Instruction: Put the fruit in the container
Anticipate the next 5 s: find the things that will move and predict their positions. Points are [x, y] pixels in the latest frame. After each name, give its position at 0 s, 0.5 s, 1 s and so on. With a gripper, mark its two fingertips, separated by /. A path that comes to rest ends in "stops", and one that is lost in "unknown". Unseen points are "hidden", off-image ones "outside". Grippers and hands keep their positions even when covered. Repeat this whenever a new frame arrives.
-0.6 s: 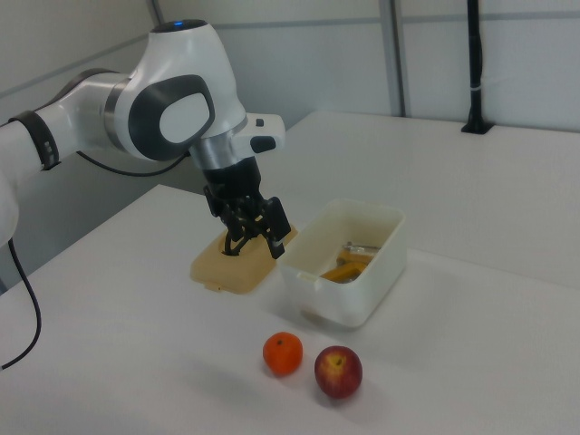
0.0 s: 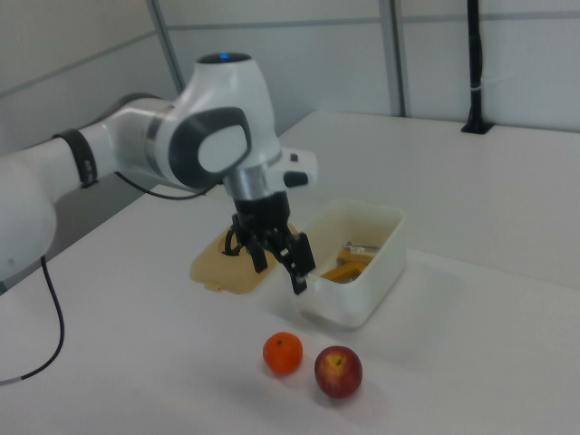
red apple: [338, 372] [341, 373] [345, 374] [349, 292] [350, 232] [348, 236] [349, 262] [350, 279] stops
orange: [283, 353] [283, 353] [283, 353] [283, 353] [283, 353] [283, 353] [283, 353] [284, 345] [287, 319] [290, 294] [297, 275]
gripper: [301, 291]/[265, 272] [343, 360]/[308, 341] [359, 385]/[325, 366] [367, 304]/[332, 290] [371, 224]/[336, 217] [353, 223]/[318, 212] [298, 278]/[259, 268] [284, 341]/[247, 330] [300, 358]/[264, 350] [303, 352]/[273, 346] [308, 252]/[277, 249]

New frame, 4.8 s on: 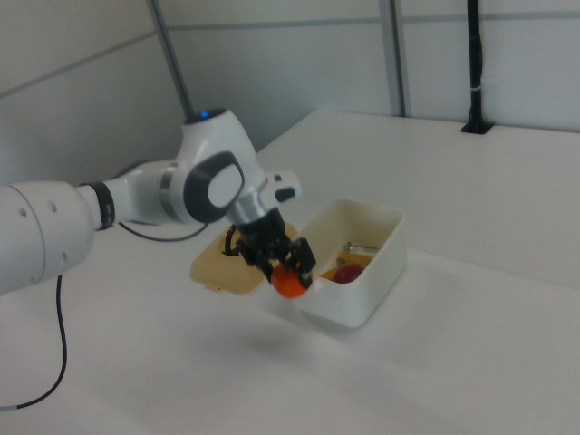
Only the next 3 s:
orange: [292, 278] [305, 269] [319, 260] [330, 253] stops
gripper: [308, 287]/[276, 283] [321, 210]/[290, 208] [340, 234]/[307, 231] [329, 251]/[296, 242] [290, 260]/[258, 248] [257, 244]/[223, 230] [247, 240]/[213, 225]

